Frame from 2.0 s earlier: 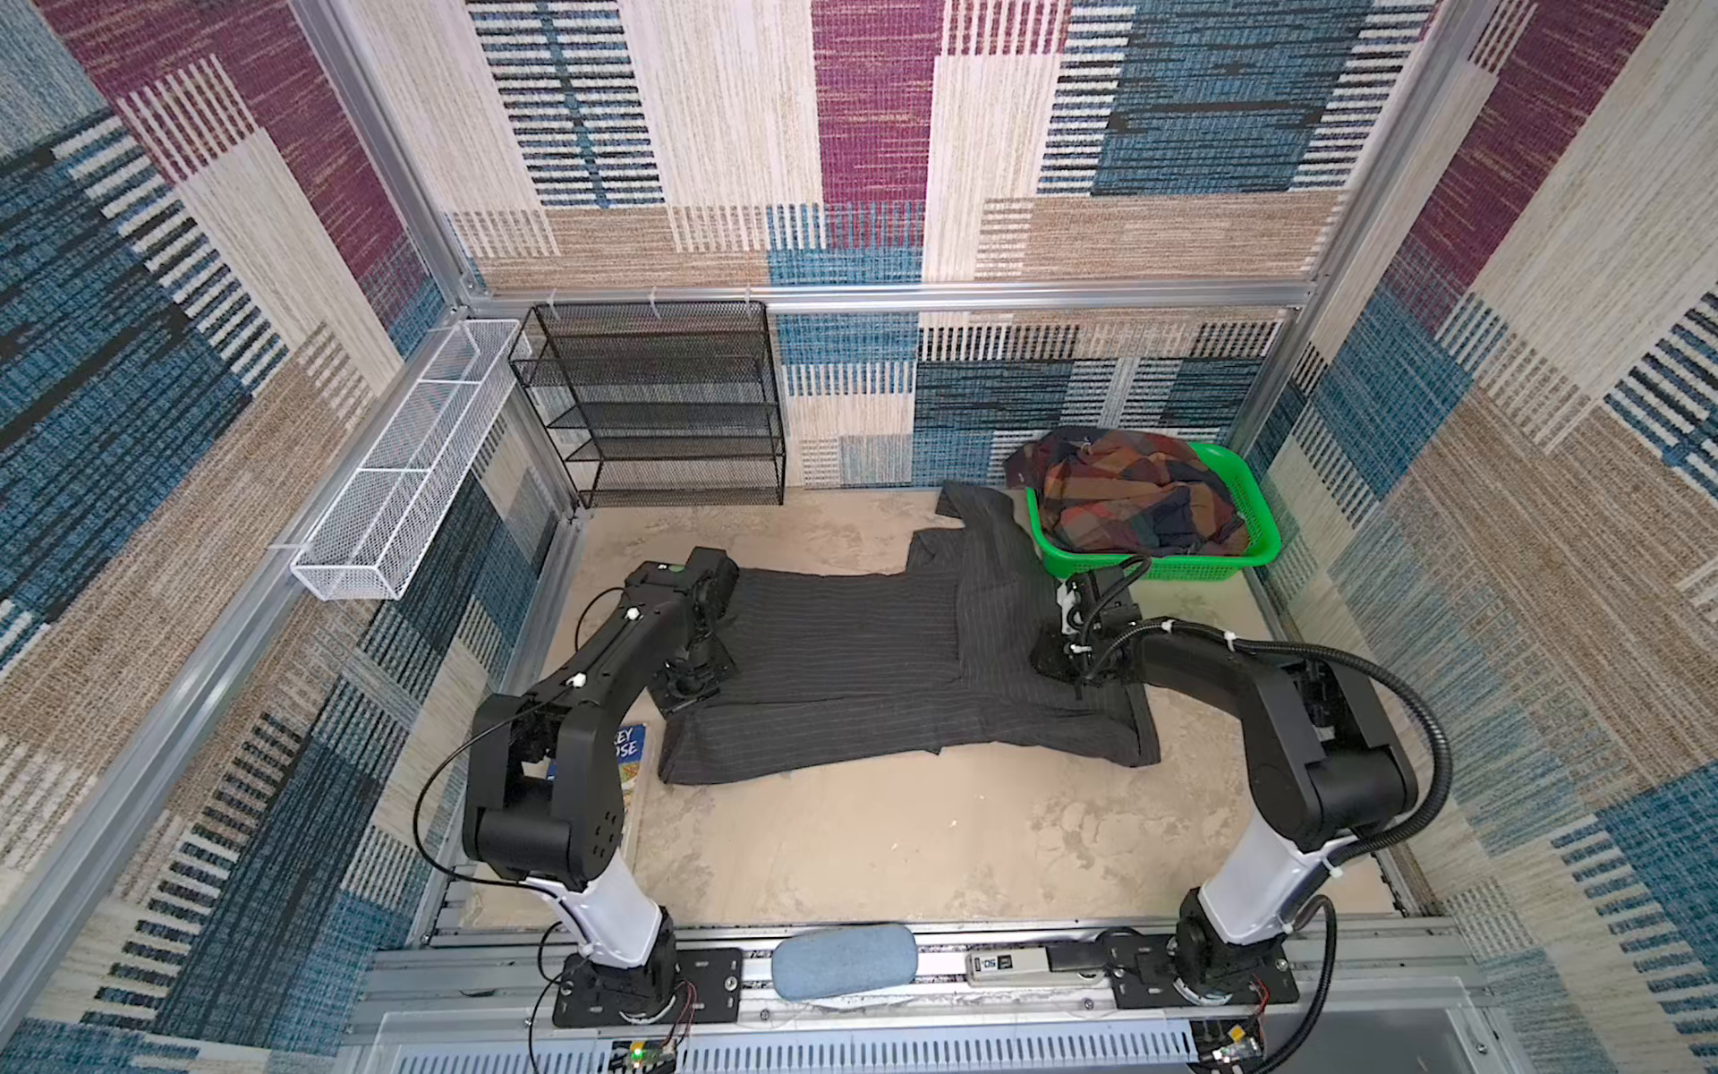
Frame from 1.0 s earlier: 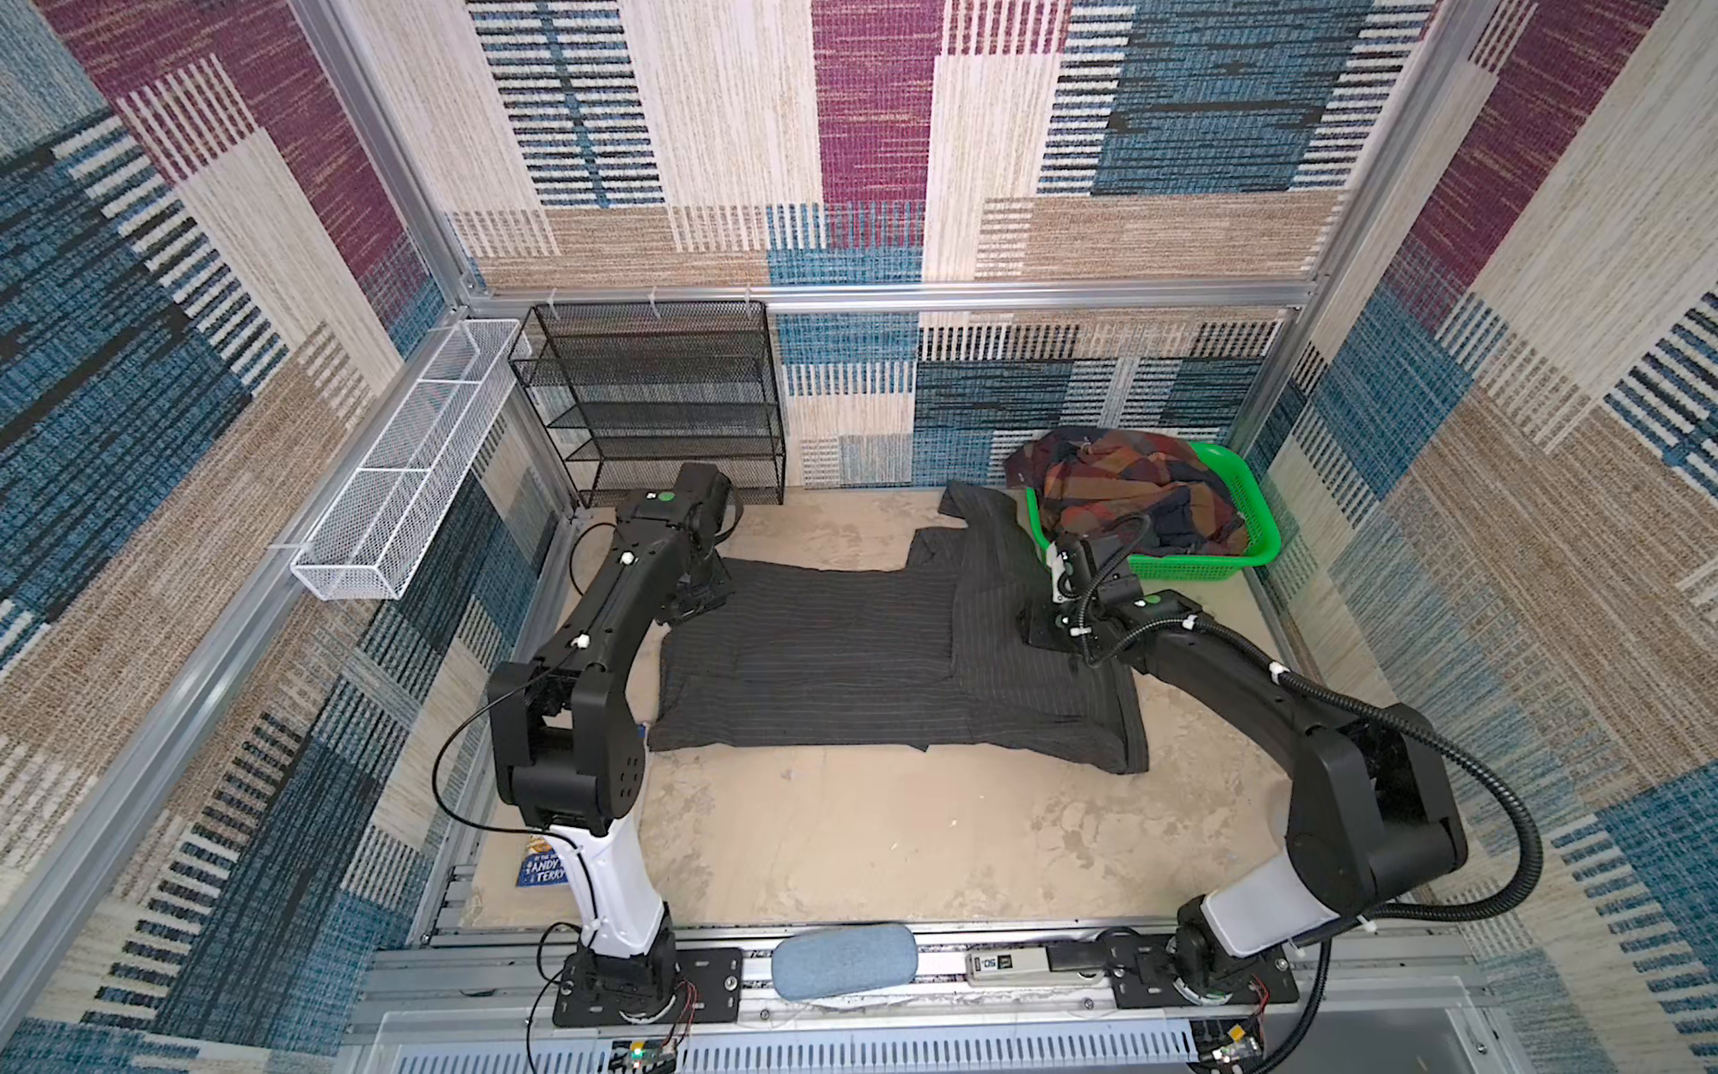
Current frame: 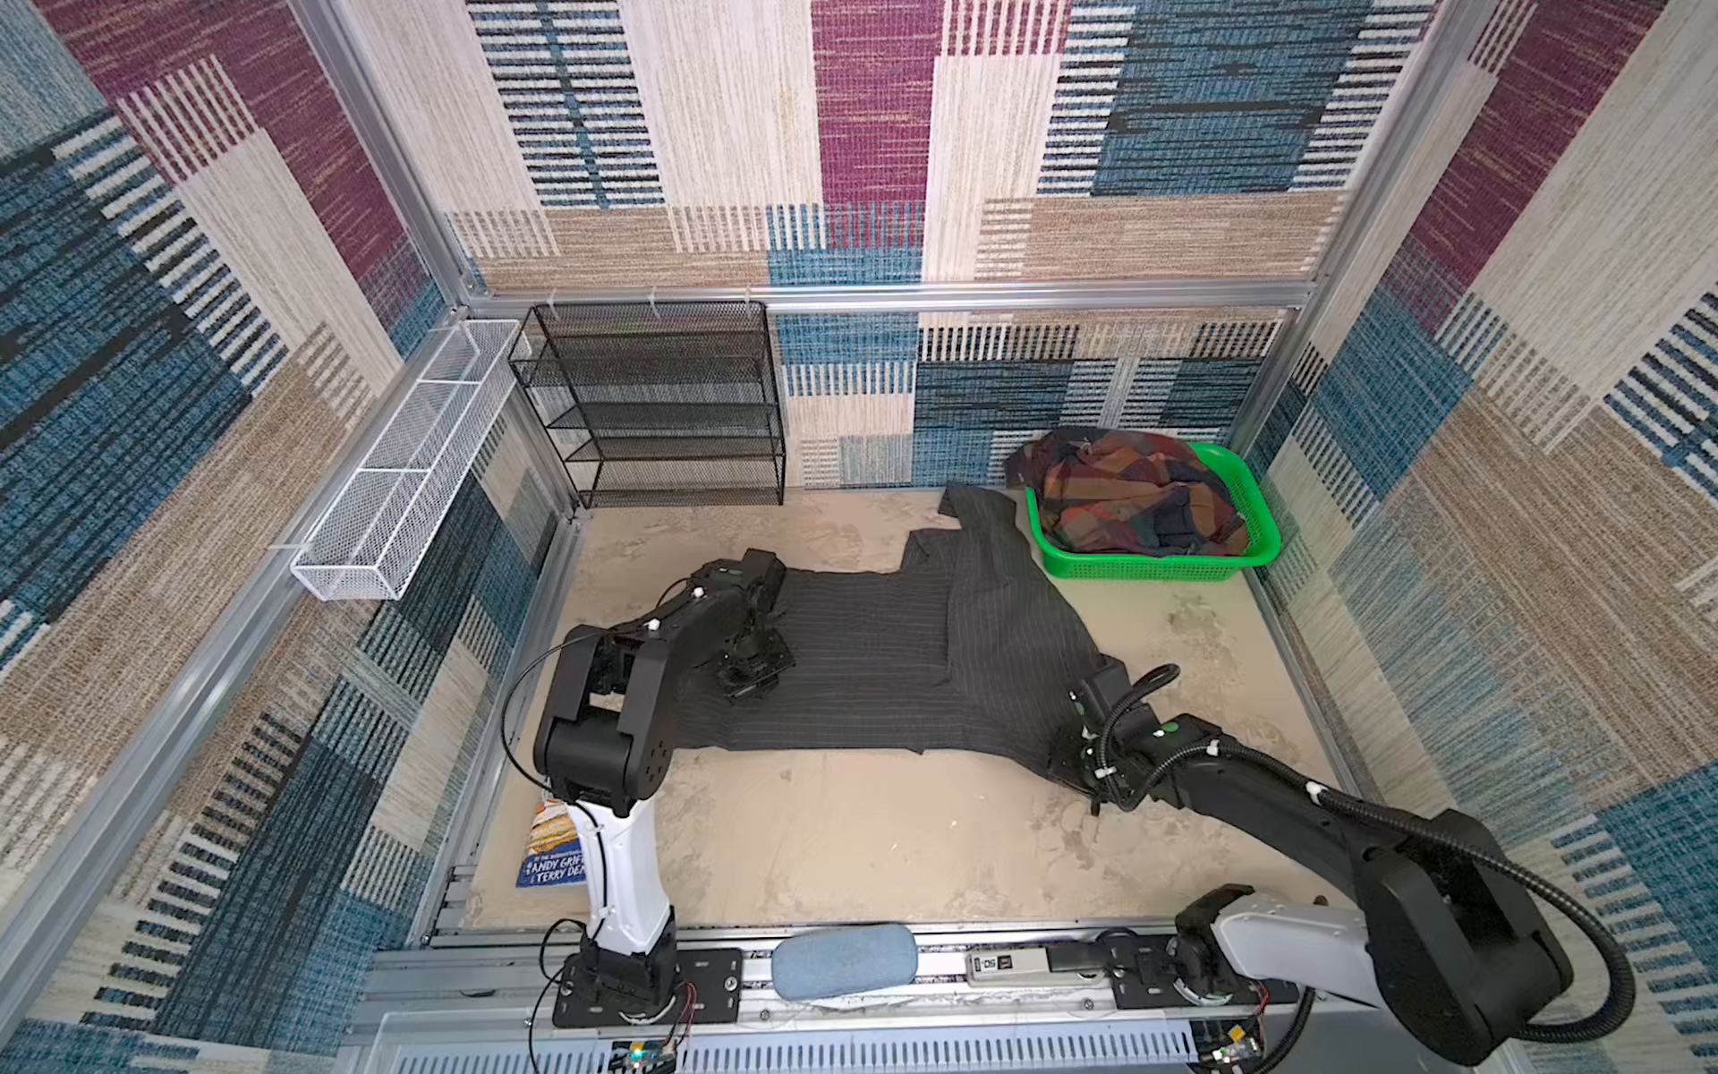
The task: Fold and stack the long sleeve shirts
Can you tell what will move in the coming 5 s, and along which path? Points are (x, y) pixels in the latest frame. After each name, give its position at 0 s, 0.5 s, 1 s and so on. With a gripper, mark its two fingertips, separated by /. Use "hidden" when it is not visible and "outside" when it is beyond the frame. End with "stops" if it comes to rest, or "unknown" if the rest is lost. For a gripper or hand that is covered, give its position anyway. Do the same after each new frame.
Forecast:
right gripper: (1058, 771)/(1060, 757) (1007, 630)/(1008, 608) (968, 537)/(970, 516) (950, 530)/(955, 519) (946, 573)/(950, 563) (939, 606)/(942, 595) (929, 632)/(931, 621) (918, 658)/(921, 647) (914, 644)/(916, 633) (895, 656)/(898, 645) (894, 721)/(894, 704)

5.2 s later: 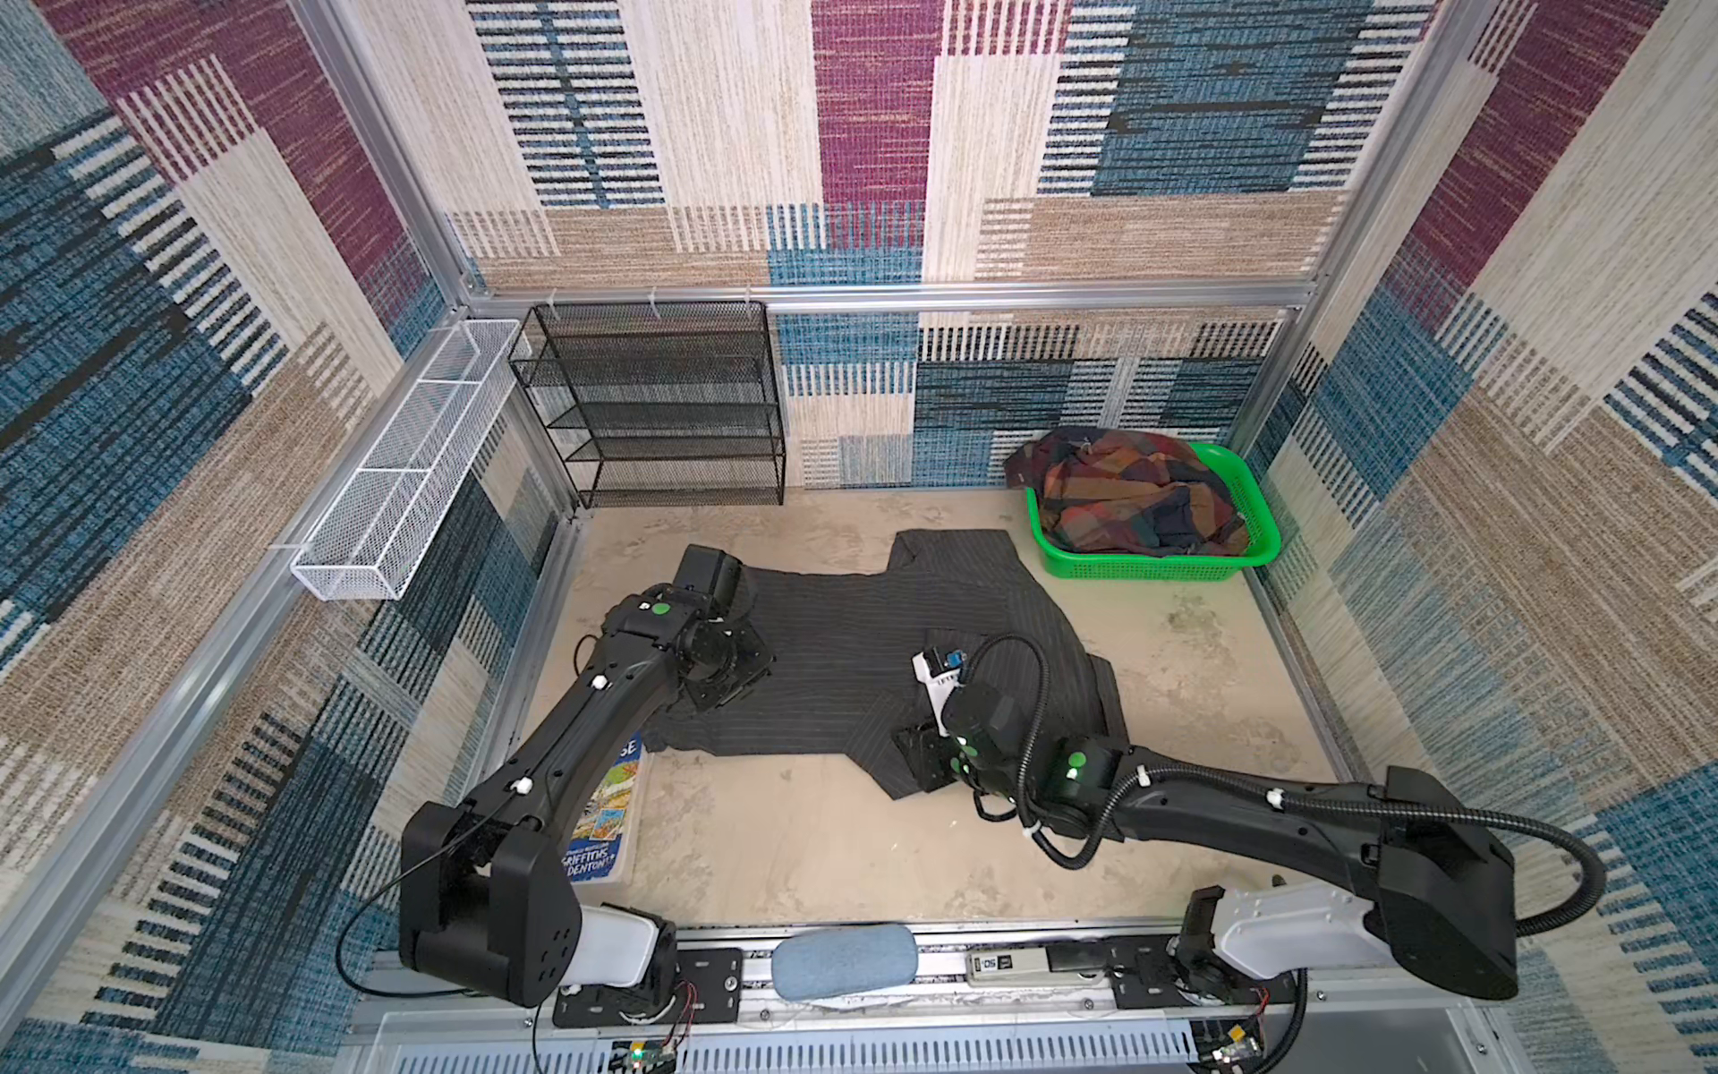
left gripper: (706, 706)/(722, 701) (766, 754)/(796, 735) (850, 715)/(887, 693) (867, 724)/(899, 703) (862, 712)/(892, 693) (877, 722)/(906, 708) (887, 722)/(898, 716) (880, 685)/(888, 680) (861, 717)/(871, 714) (854, 733)/(864, 730) (855, 733)/(865, 730)
right gripper: (902, 754)/(899, 733) (955, 707)/(947, 675) (989, 688)/(981, 658) (998, 690)/(990, 660) (991, 688)/(983, 658) (991, 690)/(983, 661) (991, 690)/(983, 661) (986, 679)/(980, 650) (972, 690)/(969, 666) (982, 706)/(980, 689) (994, 718)/(994, 706)

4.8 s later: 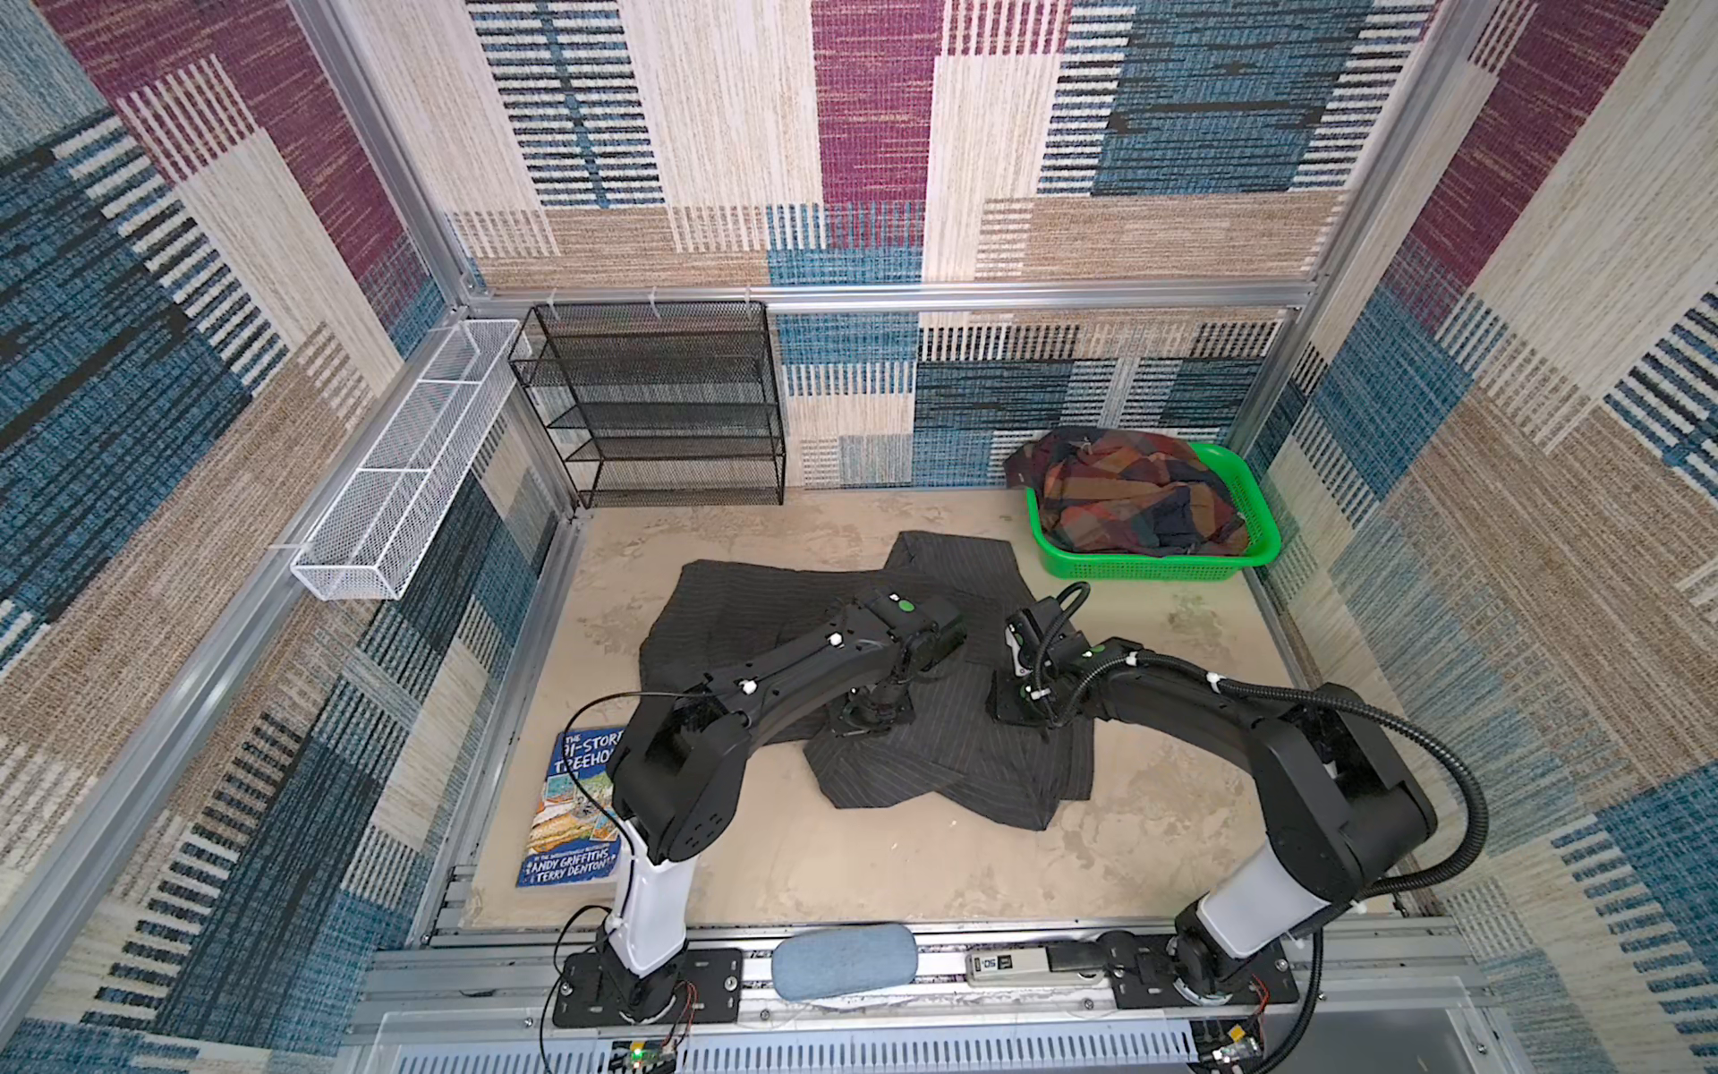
left gripper: (854, 733)/(864, 730) (856, 733)/(867, 730) (853, 735)/(864, 732) (835, 707)/(845, 704) (797, 651)/(808, 647) (768, 618)/(779, 613) (745, 647)/(755, 643) (719, 687)/(730, 685) (688, 733)/(699, 730) (682, 755)/(693, 752) (681, 770)/(697, 767)
right gripper: (993, 717)/(993, 703) (996, 720)/(996, 709) (1005, 714)/(1005, 704) (1021, 704)/(1021, 693) (1036, 692)/(1036, 681) (1037, 687)/(1037, 677) (1042, 678)/(1041, 661) (1049, 666)/(1047, 642) (1024, 659)/(1020, 636) (977, 656)/(977, 640) (980, 710)/(980, 696)

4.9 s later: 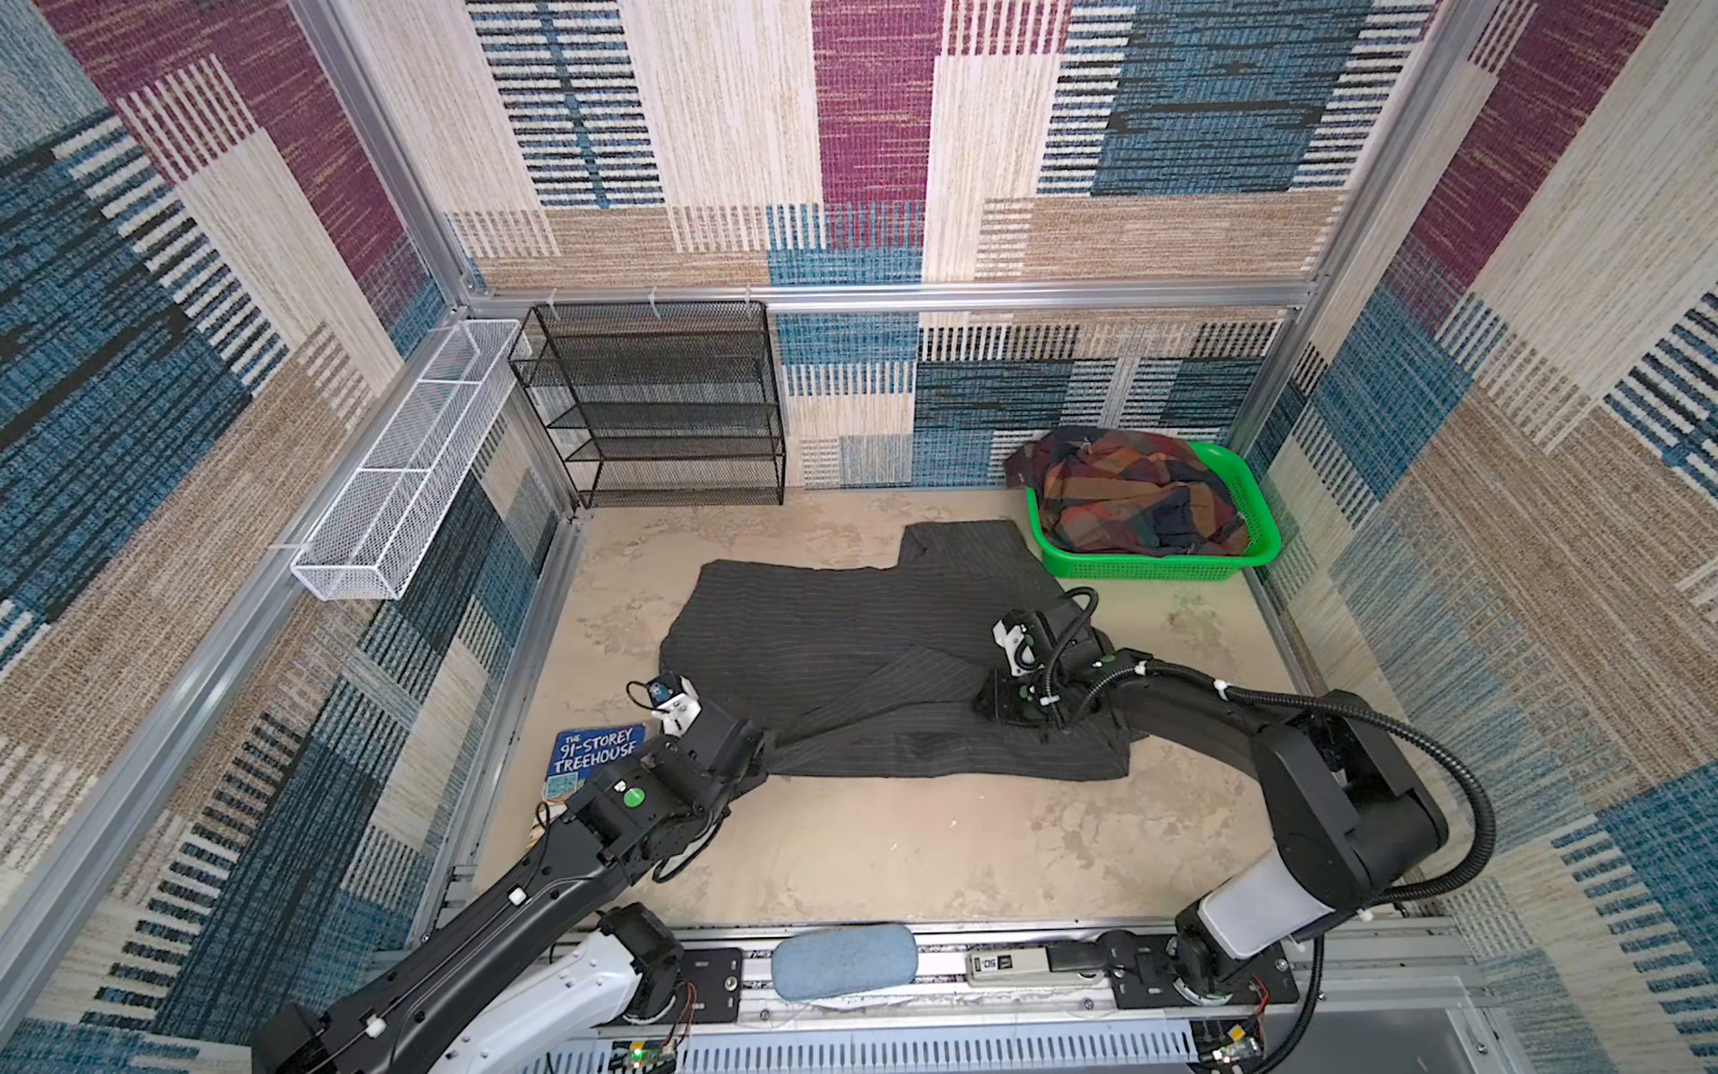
left gripper: (682, 765)/(693, 763) (678, 792)/(716, 783) (701, 825)/(738, 806) (709, 830)/(738, 812) (713, 823)/(733, 811) (701, 843)/(731, 828) (706, 845)/(728, 834) (711, 819)/(722, 814) (697, 712)/(708, 706) (689, 733)/(700, 727) (679, 752)/(690, 746)
right gripper: (977, 712)/(977, 698) (990, 702)/(990, 688) (982, 676)/(982, 663) (980, 670)/(980, 656) (976, 662)/(976, 649) (974, 661)/(974, 647) (976, 653)/(976, 639) (976, 645)/(976, 632) (968, 656)/(968, 642) (972, 669)/(972, 655) (978, 679)/(978, 666)

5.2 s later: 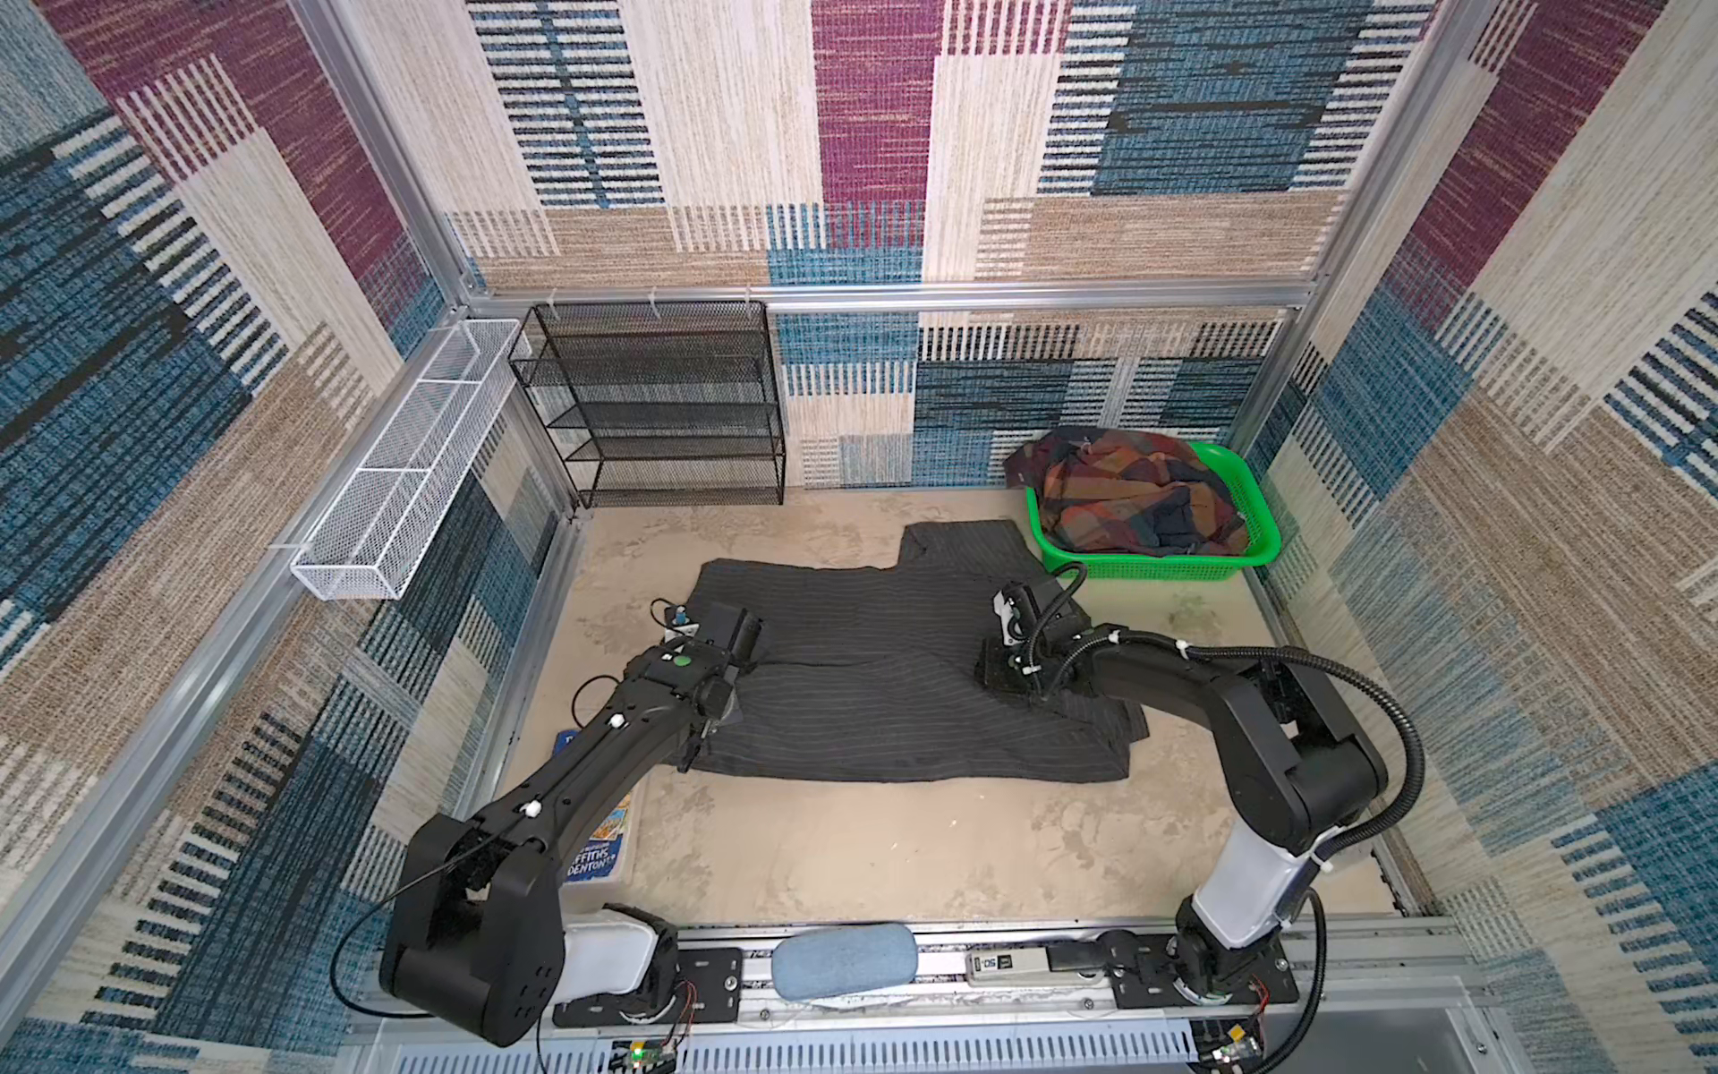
left gripper: (674, 741)/(684, 736) (674, 725)/(701, 722) (693, 731)/(712, 728) (682, 757)/(697, 754) (693, 697)/(706, 693) (686, 694)/(700, 688) (659, 677)/(674, 672) (653, 620)/(678, 610) (663, 606)/(691, 593) stops
right gripper: (980, 682)/(980, 669) (980, 679)/(980, 666) (978, 708)/(978, 695) (991, 736)/(991, 722) (985, 678)/(985, 665) (973, 676)/(973, 663) (961, 647)/(959, 632) (977, 596)/(974, 573) (999, 593)/(997, 568) (1002, 594)/(1002, 576) (1003, 599)/(1003, 582)

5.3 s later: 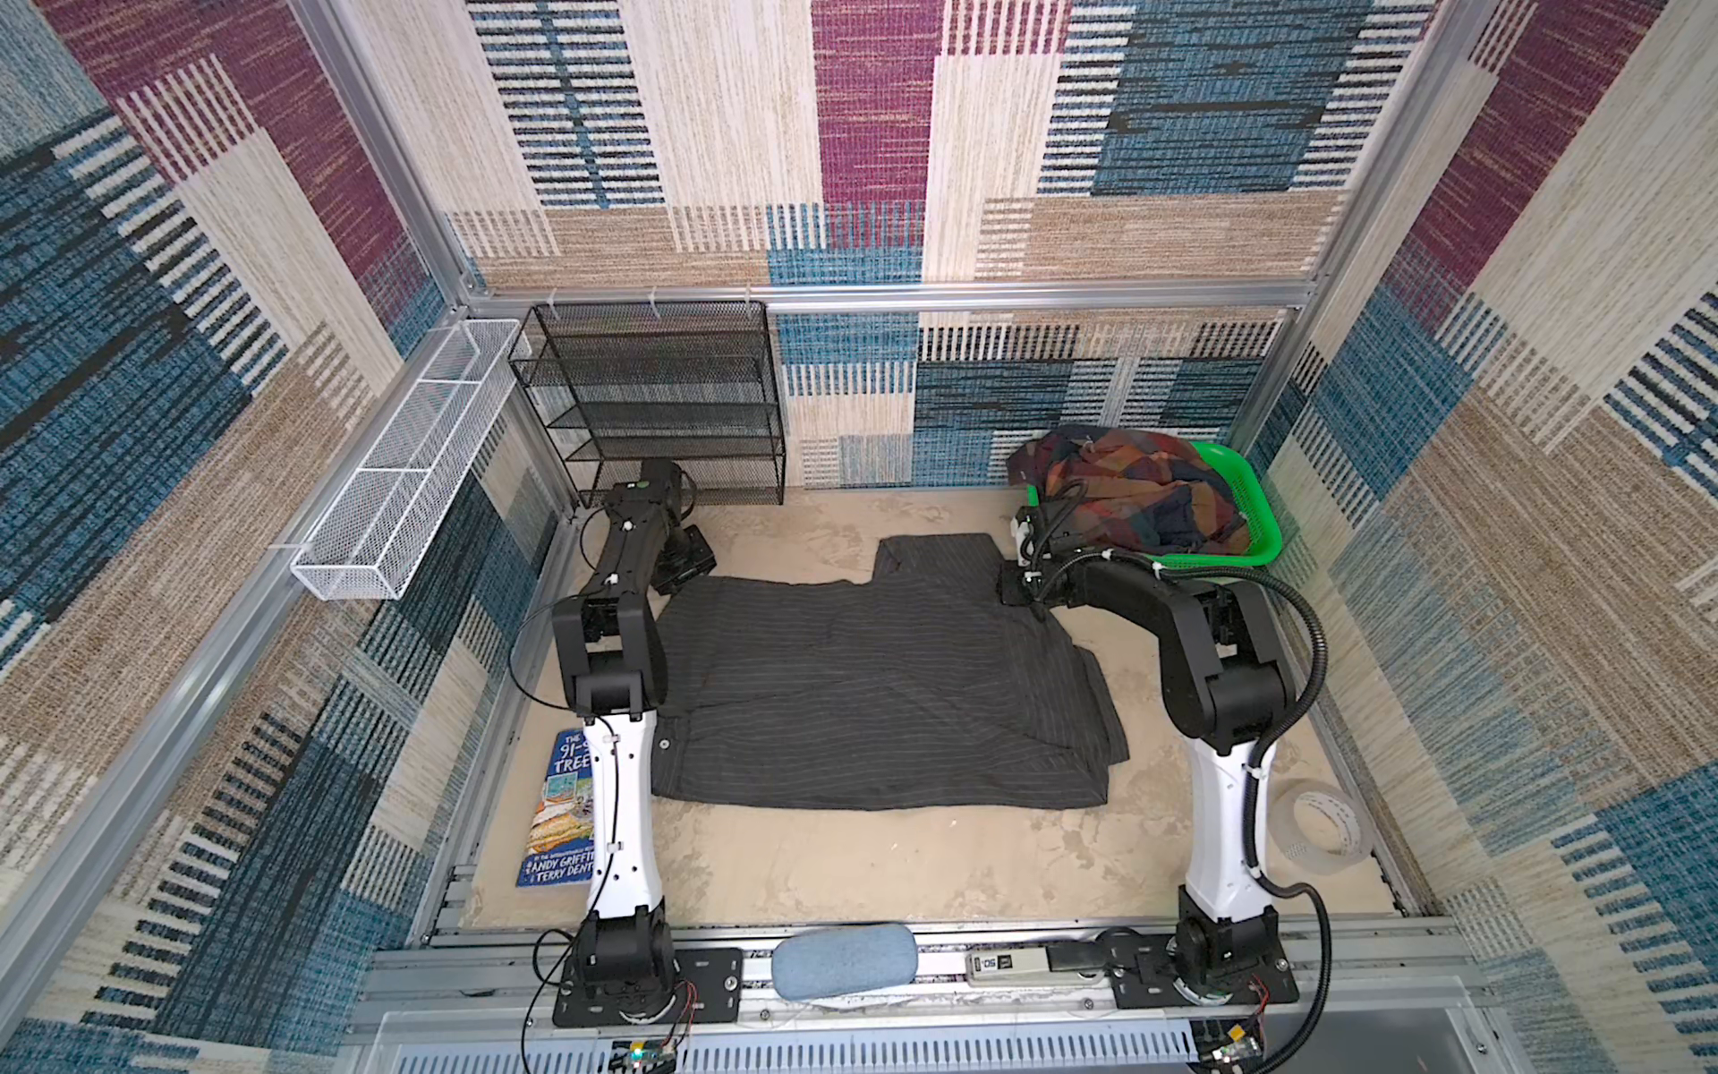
dark grey striped long sleeve shirt: (878, 685) (879, 683) (883, 677) (886, 690) (897, 708) (902, 714) (902, 713) (902, 711) (905, 709) (897, 725) (897, 725)
left gripper: (663, 591)/(684, 580) (663, 581)/(674, 576) (659, 568)/(670, 563) (647, 625)/(658, 619) (636, 680)/(647, 674) (632, 709)/(646, 702) (634, 717)/(650, 709) (633, 716)/(649, 708) (631, 712)/(647, 703) (626, 733)/(642, 725) (623, 738)/(639, 730)
right gripper: (1004, 601)/(1004, 585) (1003, 598)/(1003, 587) (1009, 584)/(1009, 573) (1026, 623)/(1026, 612) (1038, 669)/(1038, 656) (1033, 662)/(1030, 644) (1022, 632)/(1018, 615) (1012, 608)/(1012, 597) (1015, 599)/(1015, 588) (1036, 677)/(1036, 666) (1039, 690)/(1039, 679)

